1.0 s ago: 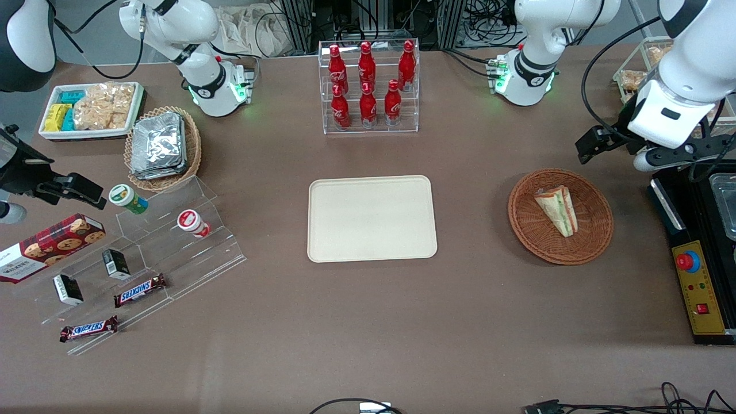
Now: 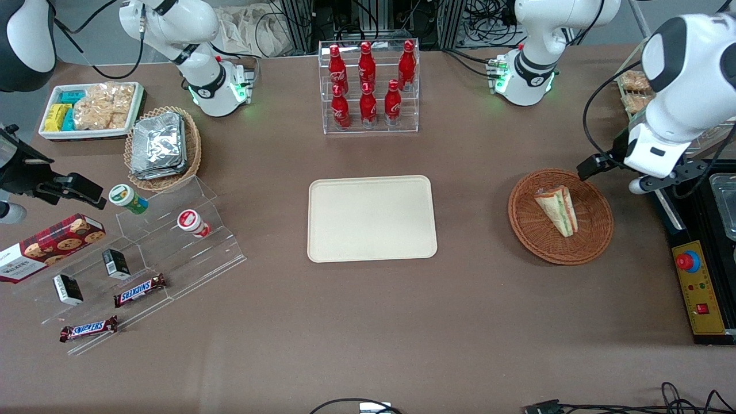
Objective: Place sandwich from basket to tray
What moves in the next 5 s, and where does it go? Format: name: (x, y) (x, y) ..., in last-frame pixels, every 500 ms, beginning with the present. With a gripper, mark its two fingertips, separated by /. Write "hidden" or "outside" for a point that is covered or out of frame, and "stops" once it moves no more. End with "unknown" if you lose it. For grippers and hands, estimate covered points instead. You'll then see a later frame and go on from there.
triangular sandwich: (558, 209) (558, 209) (558, 209) (558, 209) (558, 209) (562, 210) (534, 201) (505, 191) (470, 188) (422, 199) (413, 212)
gripper: (582, 177)/(618, 166) (565, 194)/(594, 183) (552, 206)/(579, 195) (549, 210)/(574, 200) (554, 210)/(565, 205) (562, 207)/(568, 205) (601, 173)/(607, 171) (561, 166)/(568, 165) (451, 158)/(458, 158) (416, 180)/(424, 179) (412, 204)/(419, 204)

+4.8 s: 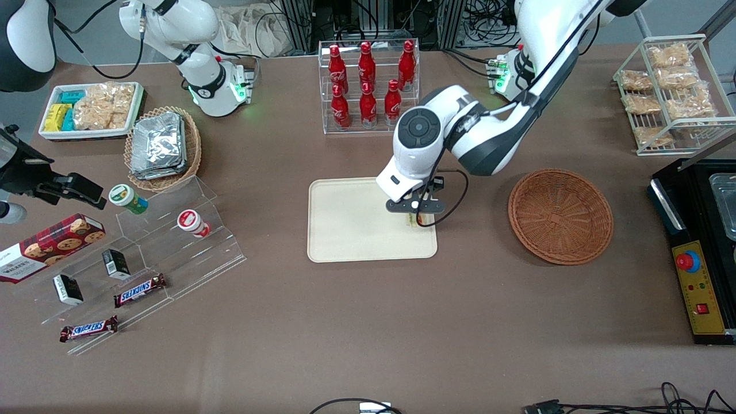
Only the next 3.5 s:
gripper: (411, 194)/(418, 195) (411, 211)/(418, 211) (411, 213)/(418, 213) (402, 211)/(426, 212) (400, 212)/(429, 212) (412, 217)/(445, 215) (498, 201)/(540, 195) (591, 181)/(634, 172)

